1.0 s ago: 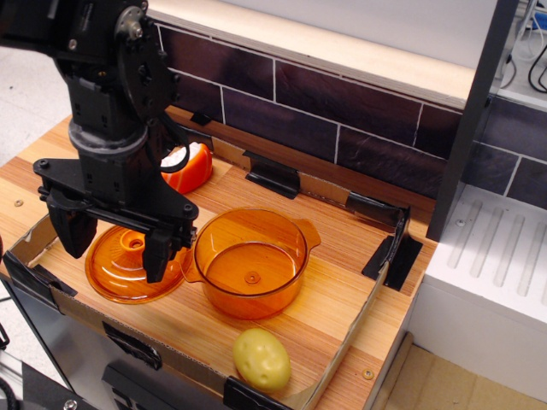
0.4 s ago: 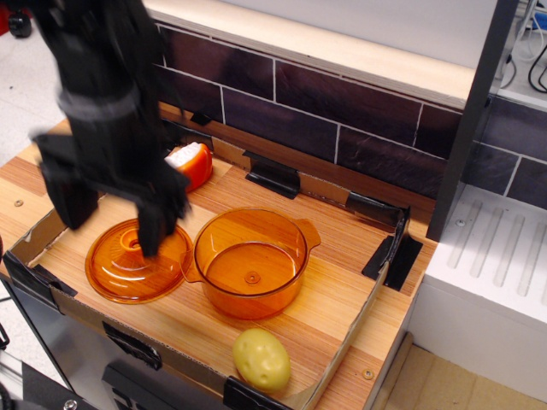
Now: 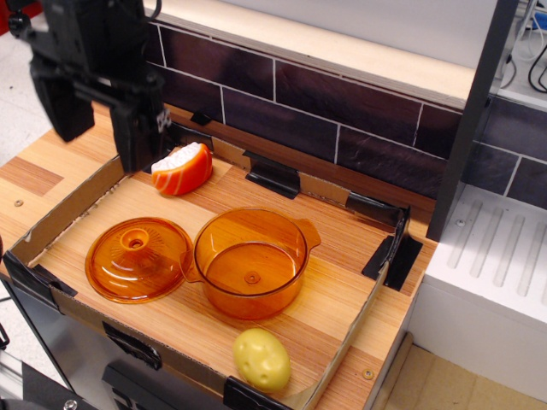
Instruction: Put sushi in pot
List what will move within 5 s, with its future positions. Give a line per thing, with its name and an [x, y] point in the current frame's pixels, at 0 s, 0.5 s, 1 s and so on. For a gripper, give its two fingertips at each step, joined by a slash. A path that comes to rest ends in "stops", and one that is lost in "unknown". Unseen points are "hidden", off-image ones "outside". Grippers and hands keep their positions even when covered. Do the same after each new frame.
orange and white salmon sushi: [182, 169] [182, 169] [182, 169] [182, 169] [182, 169] [178, 168] [178, 167] [185, 150] [215, 164] [247, 237] [262, 254]
black robot gripper: [70, 139]/[135, 173] [111, 129]/[160, 160] [154, 143]/[193, 163] [157, 154]/[196, 174] [157, 157]/[195, 176] [162, 159]/[188, 173] [162, 159]/[187, 173] [169, 140]/[194, 154] [193, 150]/[221, 166] [217, 193]/[245, 218] [232, 213]/[270, 250]

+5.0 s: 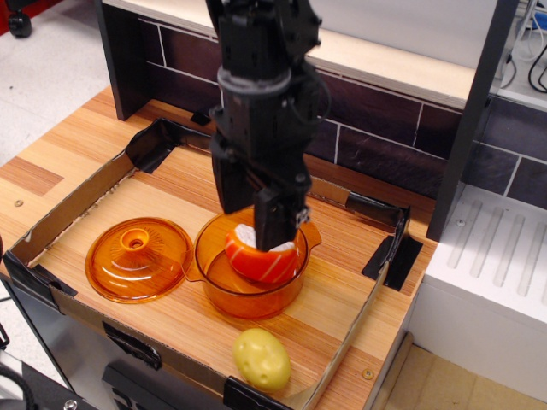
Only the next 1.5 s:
black robot gripper: [232, 213]/[270, 250] [217, 200]/[258, 248] [214, 194]/[256, 243] [214, 194]/[256, 243]

